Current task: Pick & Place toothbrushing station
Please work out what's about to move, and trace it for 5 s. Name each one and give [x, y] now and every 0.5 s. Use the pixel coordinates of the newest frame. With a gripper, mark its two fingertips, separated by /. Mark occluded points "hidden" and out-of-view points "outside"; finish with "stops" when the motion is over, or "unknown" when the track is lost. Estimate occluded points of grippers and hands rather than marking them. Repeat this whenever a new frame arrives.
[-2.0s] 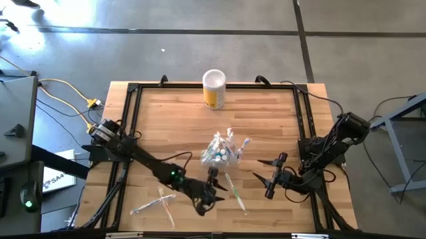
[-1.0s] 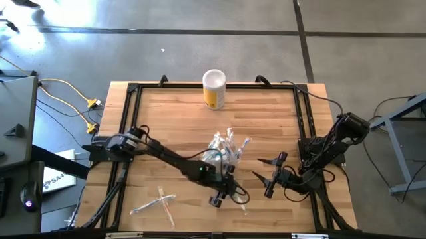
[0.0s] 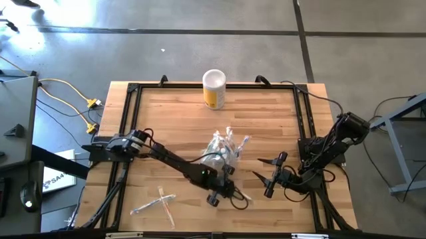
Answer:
green wrapped toothbrush: [236, 189] [237, 185] [225, 191] [214, 182] [204, 185] [200, 177] [197, 157] [196, 141] [202, 145] [208, 148] [210, 151]
robot's left gripper: [229, 185]/[229, 186] [232, 182]/[232, 183] [224, 190]/[224, 190] [212, 181]/[212, 181] [201, 186]/[201, 186] [194, 179]/[194, 179] [188, 149]/[188, 149] [193, 136]/[193, 136] [200, 140]/[200, 140] [203, 147]/[203, 147] [205, 151]/[205, 151]

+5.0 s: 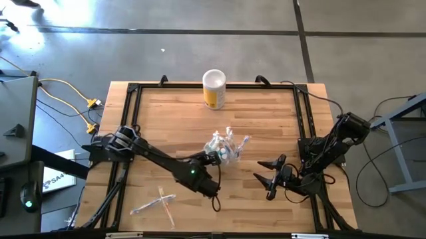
green wrapped toothbrush: [210, 151] [210, 151] [208, 150] [205, 147] stops
robot's left gripper: [205, 151]/[205, 151] [205, 153]/[205, 153] [205, 152]/[202, 153] [211, 154]/[207, 155] [200, 176]/[199, 182] [183, 197]/[183, 203] [160, 197]/[162, 202] [154, 200]/[156, 205] [156, 203]/[157, 208] [153, 200]/[154, 205] [153, 203]/[153, 203]
robot's right gripper: [254, 173]/[258, 163] [254, 173]/[258, 163] [254, 173]/[258, 163] [254, 174]/[258, 163] [253, 175]/[257, 165] [246, 177]/[249, 166] [242, 176]/[243, 164] stops

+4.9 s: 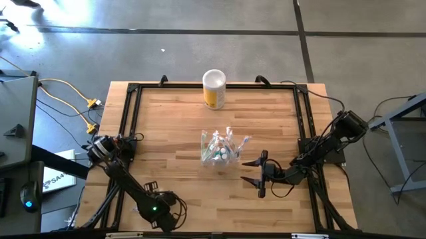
blue wrapped toothbrush: [155, 204] [164, 202] [174, 195] [185, 181] [196, 167] [204, 156] [207, 152] [210, 149] stops
robot's left gripper: [153, 202]/[153, 204] [153, 203]/[153, 203] [183, 190]/[183, 191] [189, 163]/[189, 163] [205, 160]/[205, 160] [206, 159]/[206, 160] [206, 153]/[206, 153] [209, 156]/[209, 156] [208, 155]/[208, 158] [208, 152]/[208, 156] [210, 150]/[211, 155]

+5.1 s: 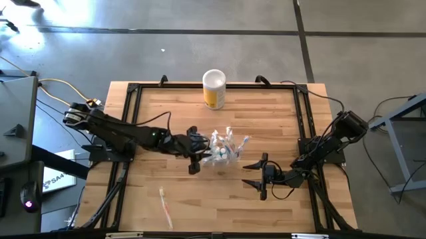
orange wrapped toothbrush: [166, 208] [166, 208] [166, 208] [166, 208] [166, 208] [166, 208] [165, 208] [163, 208] [176, 189] [188, 162] [203, 150]
robot's left gripper: [211, 150]/[212, 155] [199, 158]/[199, 164] [171, 200]/[173, 205] [161, 201]/[165, 203] [160, 204]/[165, 205] [162, 204]/[167, 204] [159, 203]/[163, 203] [162, 201]/[162, 201] [182, 189]/[182, 189] [194, 161]/[194, 161] [208, 151]/[208, 151]

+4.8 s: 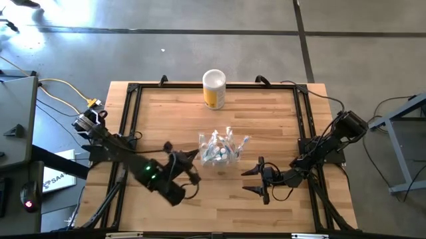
orange wrapped toothbrush: [198, 151] [209, 148] [206, 150] [204, 153] [208, 154] stops
robot's left gripper: [198, 150]/[198, 150] [210, 149]/[210, 149] [204, 150]/[204, 150] [203, 154]/[203, 154] [205, 154]/[206, 155] [206, 155]/[208, 159] [200, 158]/[201, 163] [190, 154]/[190, 154] [175, 129]/[175, 129] [164, 127]/[164, 127] [162, 132]/[162, 132]
robot's right gripper: [242, 187]/[242, 176] [243, 187]/[242, 176] [243, 187]/[242, 176] [243, 187]/[242, 175] [243, 187]/[242, 175] [243, 187]/[242, 175] [249, 191]/[246, 179] [270, 179]/[270, 177] [274, 162]/[274, 162] [273, 154]/[273, 154] [269, 151]/[269, 151]

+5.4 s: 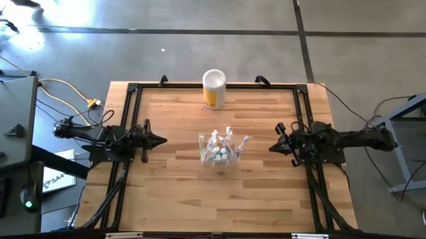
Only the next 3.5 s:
robot's right gripper: [269, 150]/[268, 149] [266, 151]/[266, 151] [265, 146]/[265, 146] [263, 141]/[263, 141] stops

